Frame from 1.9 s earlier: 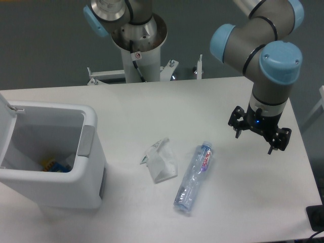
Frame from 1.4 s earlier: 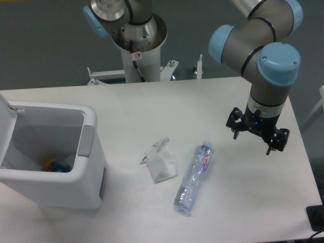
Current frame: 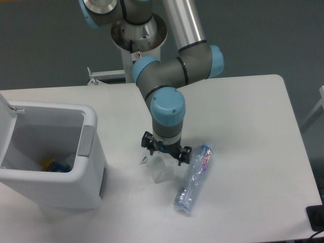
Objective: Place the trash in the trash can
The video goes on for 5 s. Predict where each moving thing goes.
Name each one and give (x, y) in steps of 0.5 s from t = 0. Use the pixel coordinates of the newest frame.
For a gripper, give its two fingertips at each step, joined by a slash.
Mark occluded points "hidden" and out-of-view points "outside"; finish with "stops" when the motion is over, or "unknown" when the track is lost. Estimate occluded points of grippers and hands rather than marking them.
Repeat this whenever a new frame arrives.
crumpled white wrapper: (161, 161) (160, 162) (165, 169) (167, 172) (164, 175) (137, 165) (104, 156) (54, 153) (62, 161) stops
gripper: (178, 162)/(152, 152) (162, 160)/(155, 157) (158, 159)/(158, 159) (159, 158)/(159, 158) (165, 166)/(165, 166) (150, 159)/(150, 159) (91, 135)/(91, 135) (57, 136)/(28, 116) (78, 131)/(41, 111) (137, 121)/(95, 108) (143, 126)/(100, 113)

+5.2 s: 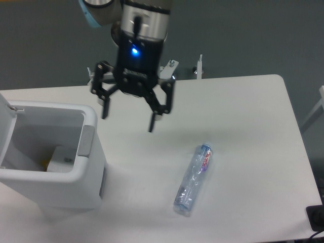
clear plastic bottle: (194, 177) (194, 177) (194, 177) (194, 177) (194, 177) (192, 176) (192, 175) (195, 175) (192, 186) (173, 179) (117, 157)
gripper: (144, 127)/(101, 114) (219, 158)/(181, 150) (237, 182)/(204, 176) (211, 199)/(182, 189) (194, 197)/(168, 185) (196, 201)/(170, 190) (188, 202)/(176, 197) (193, 202)/(180, 198) (194, 212)/(178, 208) (182, 205)/(162, 195) (120, 174)/(99, 157)

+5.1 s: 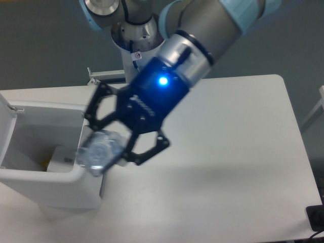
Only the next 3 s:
clear plastic bottle: (103, 151) (46, 150) (43, 155) (59, 160) stops
gripper: (107, 171)/(87, 152) (27, 171)/(9, 149) (17, 174)/outside (53, 171)/(21, 132) (175, 175)/(135, 146) (249, 175)/(210, 163) (268, 161)/(236, 151)

